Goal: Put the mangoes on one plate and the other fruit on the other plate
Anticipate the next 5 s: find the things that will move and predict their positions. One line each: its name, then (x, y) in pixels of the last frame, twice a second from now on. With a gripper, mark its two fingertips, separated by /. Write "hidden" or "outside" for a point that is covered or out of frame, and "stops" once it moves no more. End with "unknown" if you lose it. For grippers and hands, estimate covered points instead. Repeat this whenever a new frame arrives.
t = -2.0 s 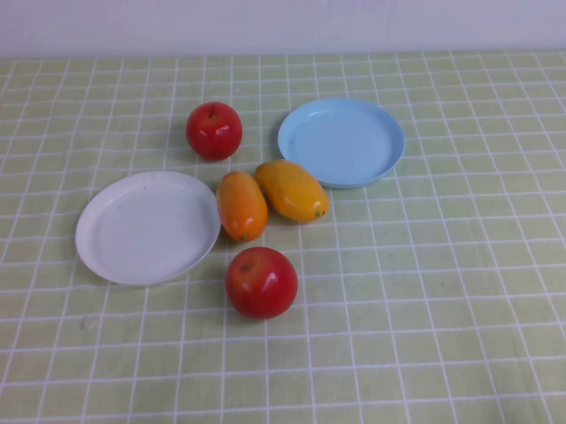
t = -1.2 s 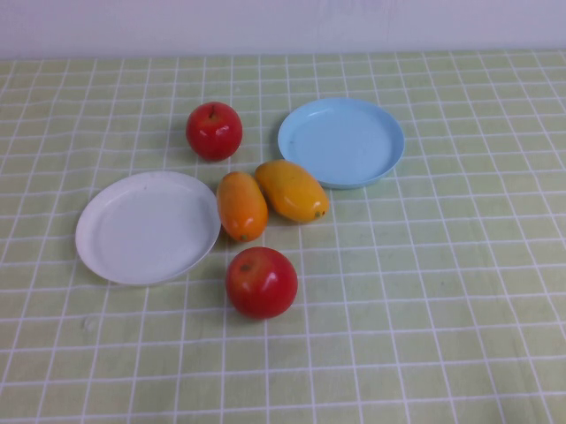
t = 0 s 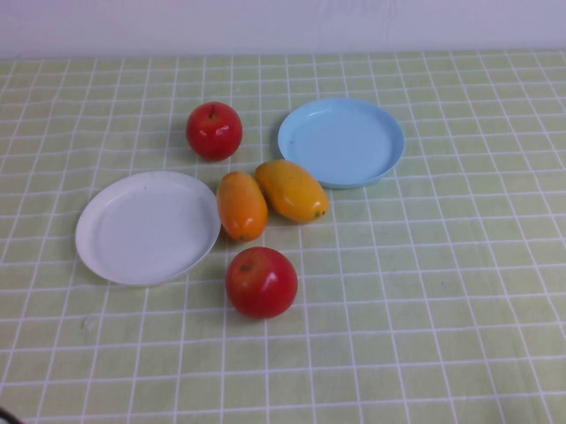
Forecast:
large red apple: (261, 283) (261, 283) (261, 283) (261, 283) (261, 283) (261, 283) (261, 283) (264, 283) (264, 284) (206, 263) (149, 242)
robot's left gripper: outside (74, 253)/(74, 253) (229, 279)/(230, 280) (215, 260)/(270, 281) (229, 256)/(283, 269) (228, 255)/(280, 265) (223, 263)/(274, 267) (236, 270)/(285, 274) (240, 271)/(281, 278) (164, 207)/(208, 225) (110, 219)/(153, 232)

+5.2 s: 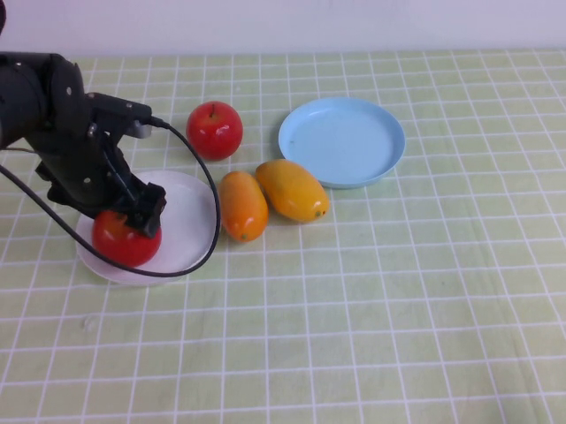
large red apple: (126, 234) (121, 236) (115, 239) (115, 238) (116, 237) (116, 237) (111, 235) (94, 225) (99, 205) (106, 195) (99, 204)
small red apple: (214, 131) (214, 131) (214, 131) (215, 130) (217, 129) (204, 114) (182, 121) (168, 224) (179, 213) (177, 190) (166, 181)
robot's left gripper: (103, 214)/(152, 230) (90, 169)/(147, 181) (166, 95)/(214, 101) (190, 97)/(233, 105) (198, 113)/(239, 124) (200, 115)/(236, 125) (153, 87)/(196, 101) (149, 197)/(188, 214) (138, 164)/(188, 182) (105, 143)/(116, 146) (18, 238)/(19, 238)

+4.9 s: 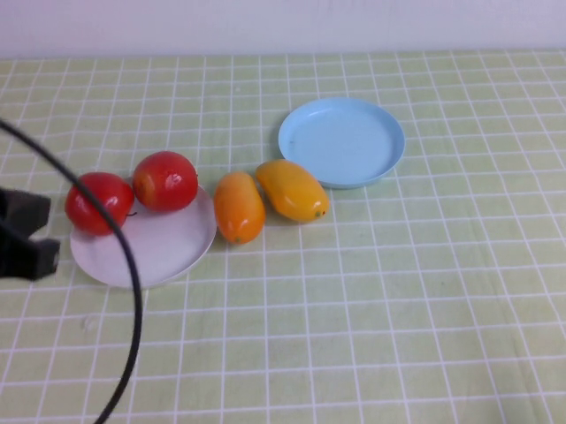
robot's left gripper: (34, 206)/(35, 206) outside outside outside outside stops
robot's right gripper: outside outside outside outside outside outside outside outside (546, 294)/(546, 294) (366, 211)/(375, 206) (261, 178)/(297, 148)

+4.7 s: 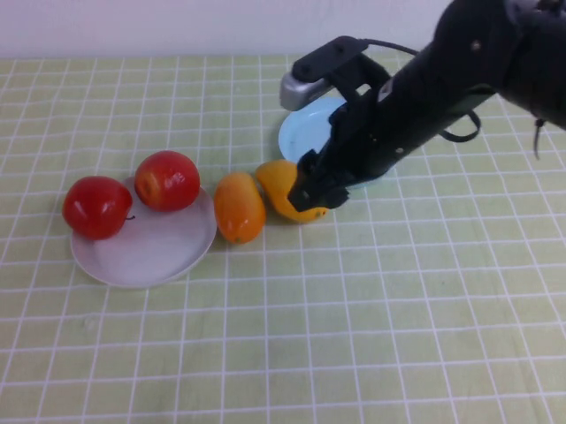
yellow mango: (292, 190) (291, 191) (290, 191) (298, 145) (320, 131) (330, 145) stops
orange mango: (239, 208) (238, 208) (238, 208) (238, 208) (238, 208) (238, 208) (238, 208) (237, 203) (237, 193) (261, 169) (363, 113)
robot's right gripper: (299, 199)/(328, 176) (263, 182)/(298, 153) (269, 200)/(298, 175) (272, 183)/(303, 159) (307, 124)/(344, 110) (305, 144)/(349, 127) (242, 164)/(289, 140) (212, 211)/(259, 190) (213, 217)/(253, 201) (230, 182)/(268, 165) (352, 115)/(391, 103)

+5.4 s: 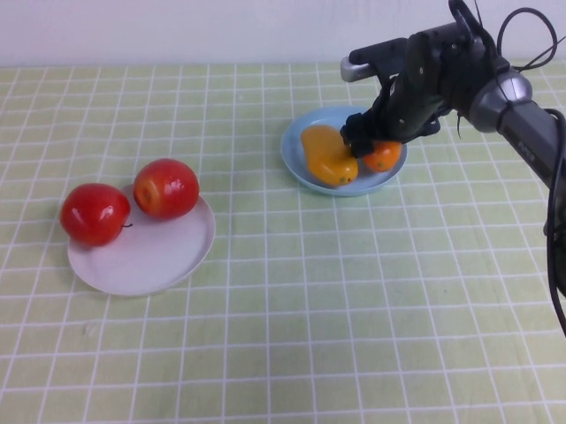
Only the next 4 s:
yellow mango: (329, 155) (320, 148) (314, 147) stops
orange mango: (378, 142) (364, 140) (358, 140) stops
robot's right gripper: (355, 143)/(395, 132) (357, 115)/(399, 104) (339, 38)/(341, 37) (463, 54)/(464, 54) outside outside outside outside outside

